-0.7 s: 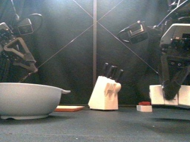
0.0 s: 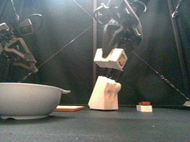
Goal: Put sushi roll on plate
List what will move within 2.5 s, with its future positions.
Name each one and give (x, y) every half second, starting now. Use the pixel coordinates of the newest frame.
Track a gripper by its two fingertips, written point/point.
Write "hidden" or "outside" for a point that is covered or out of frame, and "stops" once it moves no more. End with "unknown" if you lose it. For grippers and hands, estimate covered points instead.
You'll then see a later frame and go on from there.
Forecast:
white toy sushi roll: (110, 59) (84, 68) (68, 82) (69, 93) (68, 96) (68, 97)
right gripper: (105, 58)/(115, 58) (78, 67)/(88, 68) (62, 80)/(72, 82) (64, 90)/(73, 92) (63, 93)/(73, 95) (63, 94)/(73, 96)

